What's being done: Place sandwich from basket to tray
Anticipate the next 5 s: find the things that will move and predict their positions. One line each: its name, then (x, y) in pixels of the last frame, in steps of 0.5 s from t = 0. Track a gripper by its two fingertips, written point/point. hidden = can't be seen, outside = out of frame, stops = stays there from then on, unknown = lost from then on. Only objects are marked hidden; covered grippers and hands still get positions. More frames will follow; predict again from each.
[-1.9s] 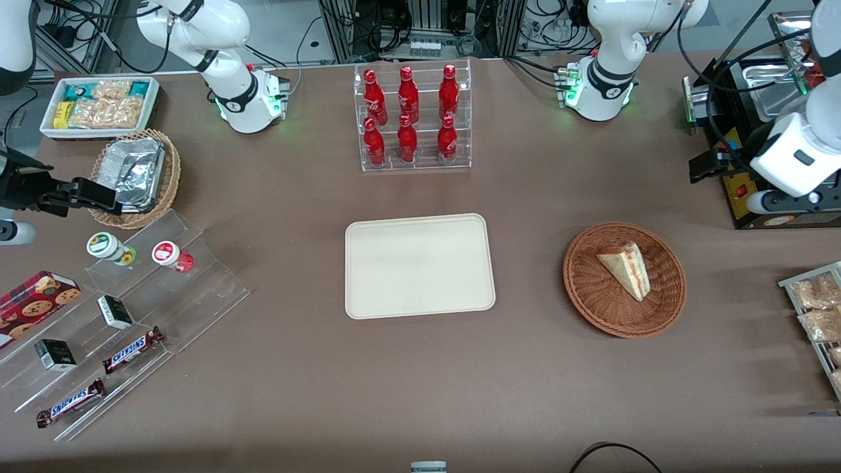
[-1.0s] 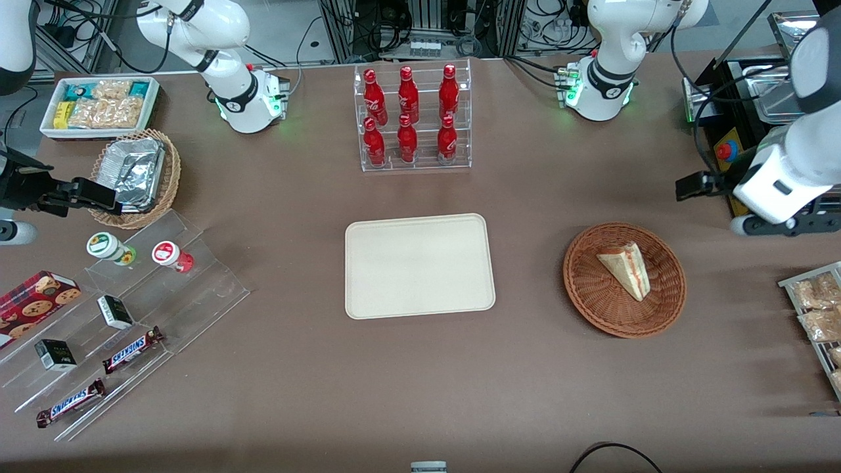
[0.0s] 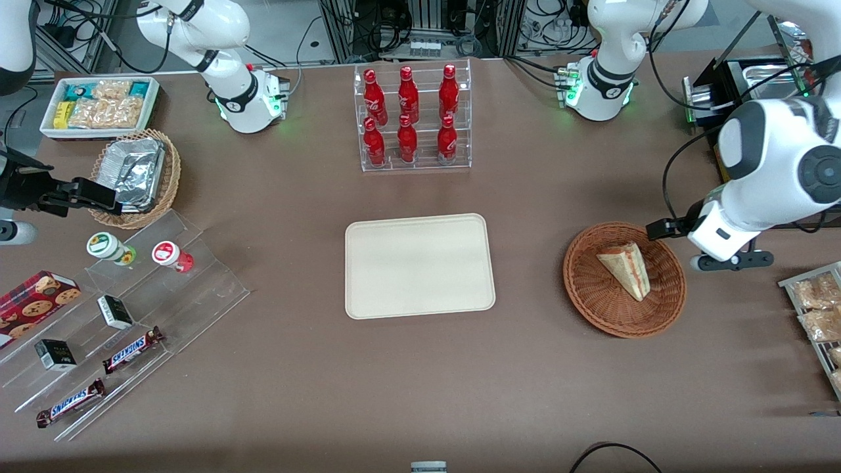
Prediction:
wrapped triangular sandwich: (627, 269) (627, 269) (627, 269) (627, 269) (627, 269) (627, 269) (627, 269) (627, 269) (617, 269) (582, 268) (509, 262)
gripper: (652, 236)/(694, 232) (640, 245)/(678, 237) (632, 255)/(664, 239) (623, 262)/(652, 242) (621, 265)/(650, 245) (618, 269)/(646, 248) (614, 269)/(640, 250) (620, 262)/(630, 254) (625, 257)/(630, 253) (583, 253)/(589, 251) (502, 239)/(509, 238)

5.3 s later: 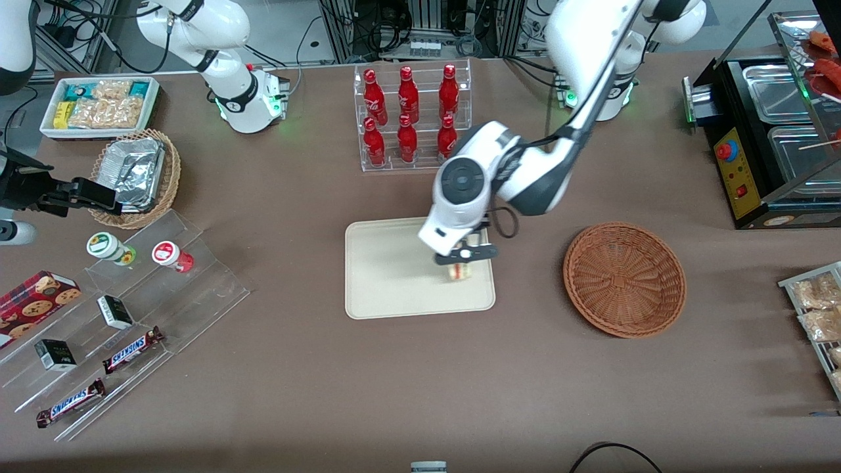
wrapped triangular sandwich: (457, 256) (420, 259) stops
gripper: (454, 234)/(460, 233) (418, 241)/(424, 240) (417, 246)/(422, 246) (414, 248)/(420, 247) (412, 251)/(419, 250) (396, 251)/(427, 245) (404, 240)/(443, 236) (465, 245)/(509, 248) (534, 241)/(578, 249) (599, 228)/(646, 238) (626, 205)/(675, 214)

